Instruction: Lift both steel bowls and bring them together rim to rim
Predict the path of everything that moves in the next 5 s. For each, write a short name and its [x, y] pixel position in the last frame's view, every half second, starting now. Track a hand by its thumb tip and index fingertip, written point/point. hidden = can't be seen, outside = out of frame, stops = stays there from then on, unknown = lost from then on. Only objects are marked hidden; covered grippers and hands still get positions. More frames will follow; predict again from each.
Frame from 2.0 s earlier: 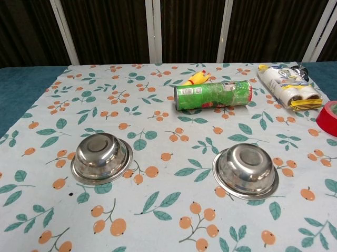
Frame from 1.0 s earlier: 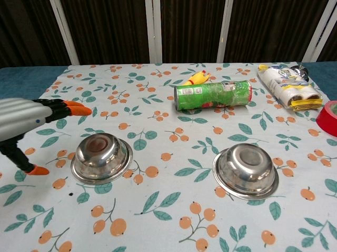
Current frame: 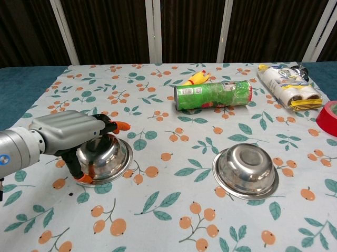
steel bowl: [102, 159] [101, 160] [102, 160] [100, 130] [78, 94] [60, 83] [57, 84] [60, 85] [60, 88] [60, 90] [71, 84]
steel bowl: [245, 172] [245, 172] [245, 172] [245, 172] [245, 172] [245, 172] [245, 172] [245, 172] [247, 171] [251, 165] [249, 135]
left robot hand: [92, 181]/[130, 127] [91, 182]/[126, 133] [93, 182]/[124, 138] [89, 155]/[120, 106] [69, 119]/[98, 67] [51, 108]/[81, 54] [48, 110]/[78, 56] [52, 110]/[80, 58] [52, 112]/[80, 62] [51, 114]/[80, 64] [62, 110]/[92, 55]
right robot hand: outside outside outside outside [332, 187]/[282, 124] [280, 200]/[232, 141] [263, 198]/[220, 146] [256, 194]/[216, 147] [257, 192]/[218, 148] [260, 187]/[224, 144] [253, 155]/[227, 108]

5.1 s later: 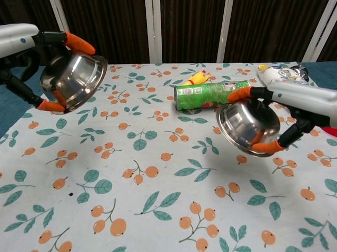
steel bowl: [74, 82] [91, 61] [115, 69] [131, 76] [135, 75] [137, 74] [141, 79] [142, 83] [138, 82] [117, 104] [102, 143]
steel bowl: [249, 127] [251, 79] [213, 79] [179, 74] [176, 74] [190, 79] [187, 76] [185, 76] [202, 81] [234, 102] [257, 148]
left robot hand: [65, 109]/[95, 52] [83, 95]/[110, 20] [106, 104]/[135, 29] [123, 112]/[155, 37] [126, 112]/[158, 33] [123, 110]/[157, 29] [127, 114]/[162, 38] [129, 118]/[165, 43] [121, 118]/[160, 40] [101, 135]/[140, 69] [88, 168]/[126, 117]
right robot hand: [252, 147]/[228, 99] [246, 76]/[249, 55] [212, 59]/[216, 58] [171, 49]/[181, 55] [167, 50]/[177, 57] [184, 55]/[191, 61] [181, 52]/[190, 59] [179, 53]/[188, 58] [197, 66]/[203, 60] [232, 107]/[225, 75] [261, 165]/[237, 123]

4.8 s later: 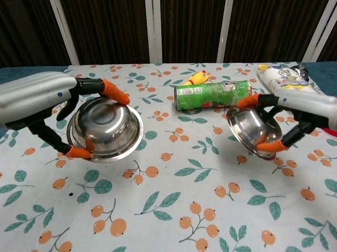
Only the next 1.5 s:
steel bowl: [105, 130] [98, 163] stops
steel bowl: [254, 132] [261, 173] [248, 187] [241, 196]
left robot hand: [91, 156]/[129, 102] [85, 185]/[123, 140] [84, 180]/[120, 123] [83, 177]/[118, 113]
right robot hand: [256, 147]/[237, 105] [269, 193]/[236, 150] [249, 190]/[220, 138] [237, 188]/[211, 131]

